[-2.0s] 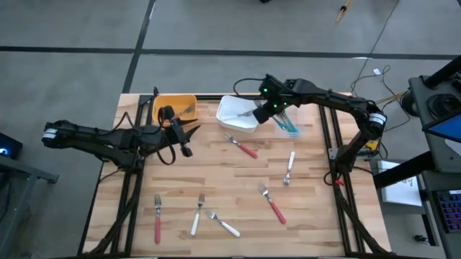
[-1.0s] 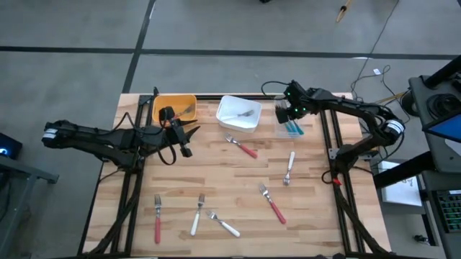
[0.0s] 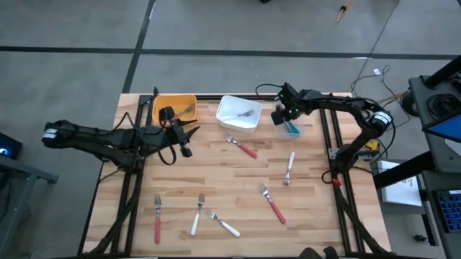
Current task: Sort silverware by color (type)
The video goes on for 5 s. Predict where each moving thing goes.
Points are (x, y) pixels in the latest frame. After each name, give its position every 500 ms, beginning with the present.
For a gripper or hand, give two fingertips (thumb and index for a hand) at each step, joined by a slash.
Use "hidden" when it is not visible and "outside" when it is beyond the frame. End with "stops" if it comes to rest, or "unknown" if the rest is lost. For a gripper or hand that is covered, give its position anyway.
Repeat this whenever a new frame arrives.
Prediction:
red-handled fork: (158, 219) (158, 219) (158, 219) (158, 219) (158, 219) (158, 219) (158, 219) (158, 219) (157, 219) (161, 211) (174, 189)
robot's left gripper: (197, 120)/(199, 125) (197, 120)/(199, 125) (196, 124)/(198, 129) (196, 158)/(198, 162) (178, 194)/(181, 196) (166, 206)/(169, 207) (157, 213)/(164, 215) (153, 211)/(161, 214) (156, 212)/(159, 213) (164, 215)/(164, 215) (177, 192)/(177, 192)
robot's right gripper: (284, 117)/(285, 117) (283, 116)/(287, 115) (279, 113)/(283, 110) (266, 119)/(270, 115) (262, 121)/(266, 116) (258, 118)/(262, 112) (260, 117)/(263, 112) (257, 114)/(260, 108) (257, 115)/(260, 109) (257, 115)/(260, 110) (256, 119)/(258, 113)

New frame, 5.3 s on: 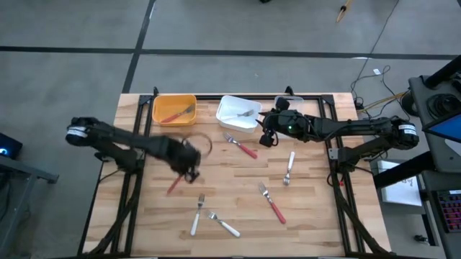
red-handled fork: (181, 176) (180, 143) (178, 109) (177, 105) (175, 110) (174, 113) stops
robot's left gripper: (185, 170)/(185, 170) (196, 114)/(196, 114) (188, 101)/(188, 101) (181, 104)/(181, 104) (179, 109)/(179, 109) (179, 112)/(179, 112) (179, 110)/(179, 113) (185, 101)/(186, 103) (191, 96)/(192, 99) (192, 98)/(194, 101) (194, 99)/(195, 101)
robot's right gripper: (256, 120)/(258, 114) (253, 109)/(254, 105) (259, 97)/(260, 95) (262, 94)/(263, 92) (262, 94)/(263, 93) (262, 94)/(263, 93) (262, 94)/(263, 93) (263, 104)/(264, 103) (262, 119)/(263, 118) (276, 137)/(277, 135) (290, 147)/(290, 146)

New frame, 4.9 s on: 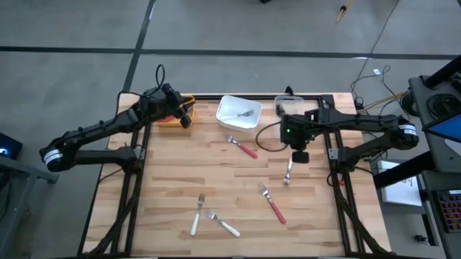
white-handled fork: (290, 168) (290, 168) (290, 168) (290, 168) (290, 168) hidden hidden hidden (233, 83) (237, 74) (238, 72)
robot's left gripper: (193, 99)/(195, 101) (196, 100)/(197, 103) (197, 98)/(199, 100) (197, 98)/(199, 100) (197, 98)/(199, 100) (197, 98)/(199, 100) (198, 97)/(199, 99) (198, 94)/(200, 97) (200, 86)/(202, 89) (208, 83)/(209, 85) (223, 77)/(227, 84)
robot's right gripper: (290, 146)/(290, 144) (288, 154)/(287, 152) (290, 164)/(285, 160) (292, 167)/(287, 165) (289, 167)/(287, 166) (286, 169)/(285, 168) (273, 159)/(272, 157) (254, 122)/(254, 121) (233, 85)/(233, 84) (235, 72)/(236, 71) (235, 75)/(236, 74)

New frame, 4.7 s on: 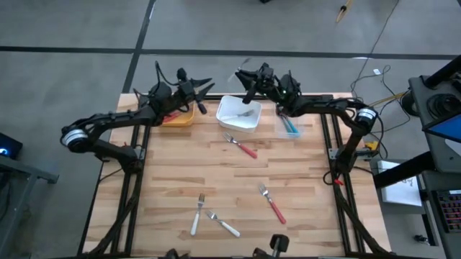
white-handled fork: (238, 70) (237, 73) (235, 74) (224, 75) (220, 86) (218, 91) (222, 93) (230, 98) (237, 102) (238, 105) (238, 110)
hand on the left: outside (198, 258)/(192, 253) (199, 258)/(195, 253) outside outside outside outside outside (171, 248)/(168, 239) (166, 240)/(161, 230) (165, 239)/(160, 229)
robot's left gripper: (213, 80)/(215, 83) (228, 76)/(232, 84) (231, 76)/(233, 80) (224, 78)/(224, 78) (214, 97)/(214, 98) (216, 96)/(216, 97) (216, 95)/(216, 96) (216, 91)/(217, 95) (208, 78)/(210, 84) (201, 66)/(204, 72) (200, 66)/(203, 72)
robot's right gripper: (237, 72)/(237, 71) (235, 76)/(236, 75) (231, 76)/(232, 75) (231, 79)/(235, 75) (239, 88)/(241, 80) (232, 87)/(234, 78) (230, 82)/(231, 80) (235, 78)/(235, 77) (247, 88)/(247, 87) (245, 96)/(245, 96) (242, 102)/(242, 102)

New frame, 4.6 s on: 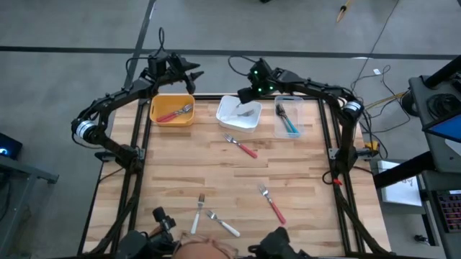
white-handled fork: (238, 106) (238, 111) (239, 115) (239, 119) stops
red-handled fork: (241, 146) (241, 146) (241, 146) (241, 146) (241, 146) (241, 146) (241, 146) (241, 146) (243, 146) (245, 145) (219, 154)
robot's left gripper: (200, 66)/(203, 72) (200, 66)/(203, 72) (200, 66)/(203, 72) (200, 69)/(203, 74) (207, 89)/(210, 93) (214, 106)/(216, 111) (213, 110)/(214, 116) (204, 116)/(205, 123) (200, 114)/(200, 121) (200, 110)/(201, 116) (200, 114)/(202, 120)
robot's right gripper: (244, 97)/(244, 97) (242, 102)/(242, 102) (245, 105)/(248, 103) (249, 110)/(254, 107) (248, 112)/(252, 109) (248, 139)/(251, 135) (248, 149)/(251, 145) (245, 151)/(249, 147) (247, 155)/(249, 152) (246, 153)/(247, 152) (234, 138)/(235, 136)

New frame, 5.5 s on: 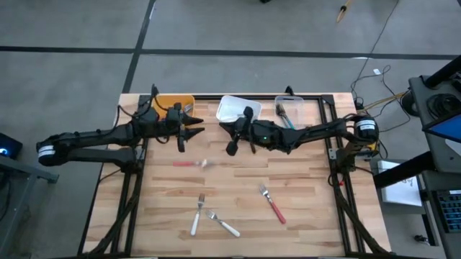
red-handled fork: (192, 163) (184, 178) (181, 183) hidden hidden hidden hidden (190, 170) (193, 162) (187, 137) (174, 111)
robot's left gripper: (204, 121)/(205, 128) (197, 145)/(198, 150) (185, 173)/(184, 179) (181, 176)/(180, 183) (194, 162)/(194, 168) (197, 157)/(194, 162) (193, 159)/(190, 163) (194, 161)/(192, 165) (194, 161)/(193, 162) (189, 134)/(189, 135) (172, 108)/(172, 109)
robot's right gripper: (220, 123)/(220, 123) (224, 129)/(224, 128) (225, 129)/(225, 129) (225, 135)/(226, 134) (227, 142)/(227, 142) (245, 141)/(245, 141) (255, 140)/(256, 139) (256, 144)/(256, 143) (253, 143)/(253, 143) (249, 134)/(249, 133) (251, 116)/(251, 115)

